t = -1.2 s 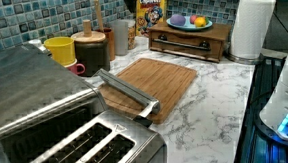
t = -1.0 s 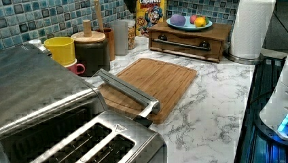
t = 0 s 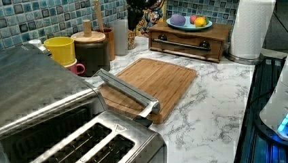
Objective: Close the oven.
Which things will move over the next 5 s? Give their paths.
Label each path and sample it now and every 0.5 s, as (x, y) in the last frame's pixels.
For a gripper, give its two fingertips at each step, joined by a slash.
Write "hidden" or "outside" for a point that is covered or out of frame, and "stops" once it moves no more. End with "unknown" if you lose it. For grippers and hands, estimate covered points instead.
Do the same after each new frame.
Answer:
glass oven door with metal handle: (114, 102) (114, 102) (114, 102) (114, 102) (114, 102) (114, 102) (114, 102) (114, 102) (113, 100) (110, 98) (106, 95)
black robot gripper: (132, 31)/(130, 29) (134, 58)/(131, 56) (134, 78)/(131, 76) (134, 82)/(130, 79) (129, 86)/(126, 84) (125, 88)/(122, 86) (124, 90)/(121, 88) (124, 92)/(121, 90) (122, 90)/(119, 87) (119, 86)/(116, 84) (113, 82)/(109, 80)

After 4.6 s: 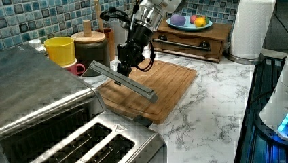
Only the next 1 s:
glass oven door with metal handle: (110, 97) (104, 94) (95, 89)
black robot gripper: (119, 85)/(115, 83) (109, 81)/(106, 78) (92, 72)/(88, 70)

